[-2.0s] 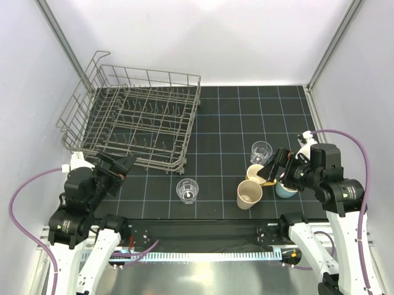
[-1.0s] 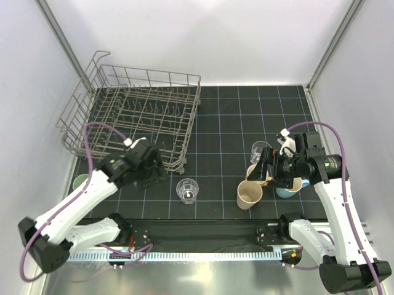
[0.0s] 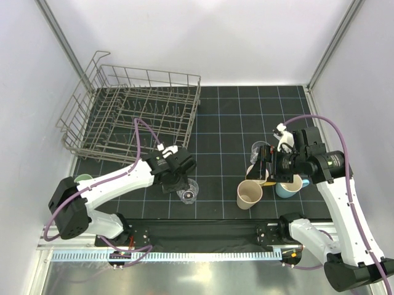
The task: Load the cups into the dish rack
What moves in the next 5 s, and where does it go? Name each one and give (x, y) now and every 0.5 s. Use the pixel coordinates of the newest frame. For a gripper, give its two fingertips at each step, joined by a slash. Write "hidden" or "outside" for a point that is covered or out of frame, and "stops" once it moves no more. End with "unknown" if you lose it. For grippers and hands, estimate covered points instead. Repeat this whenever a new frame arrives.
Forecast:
clear glass tumbler: (187, 191) (188, 191) (189, 192) (198, 179) (207, 147) (208, 128) (208, 124) (208, 126) (207, 127) (204, 125) (197, 113)
robot's left gripper: (174, 190)/(184, 188) (176, 194)/(179, 193) (179, 193)/(180, 193) (188, 185)/(188, 185) (201, 146)/(201, 145) (202, 129)/(202, 129) (204, 128)/(204, 128) (204, 130)/(204, 130) (204, 132)/(204, 132) (193, 139)/(189, 133) (148, 147)/(149, 138)
robot's right gripper: (248, 177)/(266, 179) (248, 181)/(266, 182) (246, 182)/(265, 183) (243, 180)/(261, 181) (231, 146)/(238, 148) (225, 125)/(226, 129) (219, 116)/(219, 123) (212, 117)/(213, 123) (211, 117)/(212, 122) (207, 116)/(209, 121) (198, 104)/(205, 108)

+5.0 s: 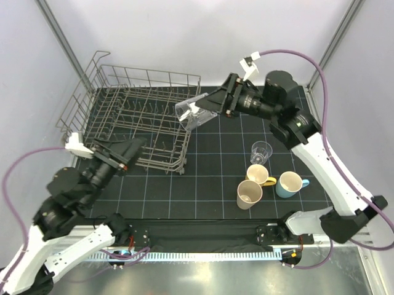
clear glass tumbler: (196, 111) (166, 124) (167, 133) (167, 134) (167, 140) (170, 148) stops
robot's left gripper: (144, 146)/(146, 137) (117, 151)/(131, 143) (100, 155)/(118, 148) (99, 154)/(120, 147) (98, 154)/(119, 148) (96, 154)/(118, 148) (96, 154)/(119, 148) (108, 155)/(128, 146) (119, 148)/(141, 135) (87, 141)/(101, 119) (56, 158)/(62, 134)
robot's right gripper: (196, 104)/(204, 107) (161, 120)/(176, 116) (161, 131)/(175, 123) (160, 132)/(174, 124) (159, 137)/(173, 129) (163, 144)/(176, 137) (155, 141)/(175, 131) (183, 142)/(205, 130) (201, 162)/(221, 150) (206, 165)/(227, 155) (204, 169)/(224, 158)

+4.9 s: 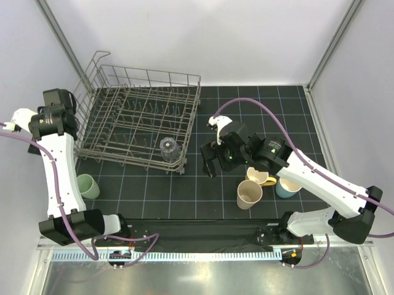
light green cup: (86, 186) (86, 186) (86, 186) (86, 186) (86, 186) (88, 187) (88, 141) (99, 102) (128, 120) (138, 133) (140, 129)
robot's left gripper: (58, 156)/(65, 131) (63, 185)/(65, 164) (78, 205)/(81, 187) (83, 207)/(86, 190) (85, 202)/(88, 191) (86, 196)/(86, 195) (76, 162)/(76, 162) (93, 92)/(93, 92) (128, 96)/(128, 96) (139, 122)/(139, 123) (141, 121)/(140, 121)
robot's right gripper: (205, 169)/(225, 159) (201, 175)/(220, 162) (198, 175)/(216, 162) (198, 174)/(217, 161) (199, 173)/(217, 161) (198, 172)/(217, 160) (196, 172)/(214, 159) (196, 166)/(214, 153) (183, 142)/(193, 126) (189, 138)/(179, 115) (159, 137)/(155, 120)

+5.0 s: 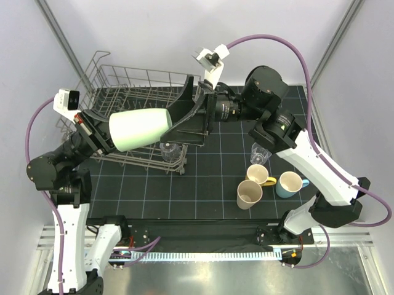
light green cup: (140, 129) (141, 130) (140, 131) (140, 129) (140, 128) (143, 122) (162, 101) (167, 108) (172, 113) (174, 118) (176, 125)
robot's left gripper: (141, 121)/(141, 121) (141, 123)/(141, 123) (141, 125)/(141, 125) (141, 124)/(141, 124) (141, 123)/(141, 123) (143, 136)/(143, 130) (115, 157)/(129, 146) (116, 166)/(132, 154) (117, 163)/(134, 152) stops
robot's right gripper: (159, 137)/(155, 120) (151, 136)/(149, 121) (148, 130)/(148, 118) (145, 130)/(145, 118) (142, 131)/(143, 121) (142, 125)/(147, 116) (156, 91)/(172, 85) (160, 110)/(175, 103) (163, 111)/(178, 104) (166, 118)/(180, 111) (168, 125)/(181, 118)

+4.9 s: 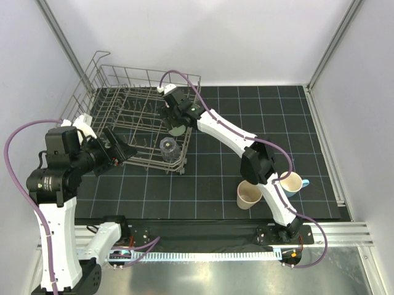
clear glass tumbler: hidden hidden (261, 152) (261, 152) (261, 152) (261, 152) (261, 152) (261, 148) (245, 130) (210, 101) (198, 111)
robot's left gripper: (118, 161)/(136, 150) (119, 161)/(136, 150) (122, 156)/(138, 144) (139, 151)/(154, 138) (176, 147)/(195, 139) (182, 145)/(201, 136) (178, 144)/(197, 134) (173, 145)/(192, 135) (179, 134)/(197, 123) (174, 122)/(187, 114) (180, 120)/(193, 112)
robot's right gripper: (168, 125)/(181, 118) (167, 126)/(182, 118) (167, 121)/(186, 112) (214, 115)/(237, 109) (242, 155)/(261, 154) (247, 156)/(261, 157) (250, 149)/(257, 151) (254, 153)/(254, 153) (242, 115)/(243, 115) (213, 99)/(213, 99) (202, 110)/(202, 110)

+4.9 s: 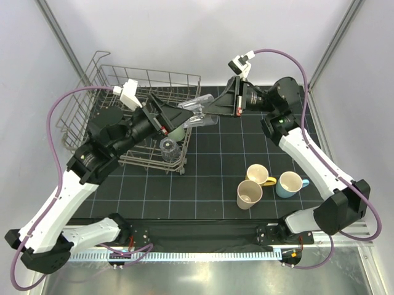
clear glass tumbler: (198, 111) (196, 112) (195, 115) (166, 114) (152, 131) (146, 133) (147, 137) (149, 143) (150, 146) stops
robot's left gripper: (178, 120)/(192, 112) (185, 120)/(195, 113) (184, 119)/(194, 113) (149, 120)/(163, 111) (139, 132)/(155, 126) (132, 132)/(147, 127) (139, 135)/(153, 130) (141, 145)/(155, 141) (137, 145)/(157, 139) (133, 132)/(155, 120) (156, 140)/(171, 129)
robot's right gripper: (203, 110)/(203, 110) (199, 112)/(199, 112) (198, 111)/(196, 114) (211, 112)/(223, 116) (223, 129)/(237, 131) (229, 128)/(245, 130) (232, 129)/(248, 132) (233, 131)/(249, 133) (234, 133)/(249, 135) (234, 133)/(249, 136) (246, 145)/(262, 152)

